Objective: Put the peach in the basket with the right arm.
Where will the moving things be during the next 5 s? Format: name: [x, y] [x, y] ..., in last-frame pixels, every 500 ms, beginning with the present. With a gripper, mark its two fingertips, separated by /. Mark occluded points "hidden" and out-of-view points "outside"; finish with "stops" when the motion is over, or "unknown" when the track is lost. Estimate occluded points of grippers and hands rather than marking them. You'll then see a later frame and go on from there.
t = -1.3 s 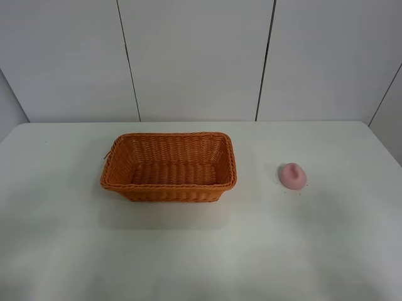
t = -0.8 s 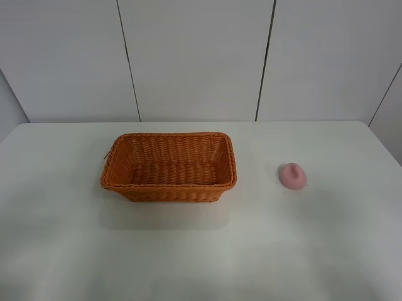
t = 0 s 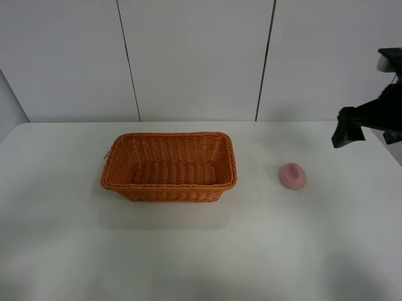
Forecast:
pink peach: [293, 176] [293, 176] [293, 176] [293, 176] [295, 173] [294, 156] [260, 138] [227, 119] [175, 152] [172, 170] [171, 174]
black robot gripper: [335, 147]/[388, 144] [299, 149]/[338, 146] [283, 154]/[321, 151] [282, 170]/[318, 166] [283, 179]/[310, 175] [291, 159]/[292, 158] [258, 141]/[260, 140] [225, 122]/[227, 121] [173, 155]/[175, 154] [159, 170]/[187, 154] [159, 128]/[196, 112]

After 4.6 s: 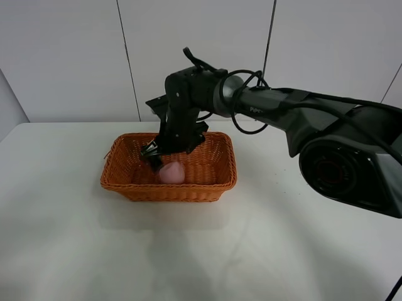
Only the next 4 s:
black robot gripper: [156, 172]/[189, 154] [160, 116]/[198, 102] [226, 95]/[262, 88] [272, 90]/[309, 86] [314, 95]/[359, 93] [335, 106]/[388, 104] outside outside outside

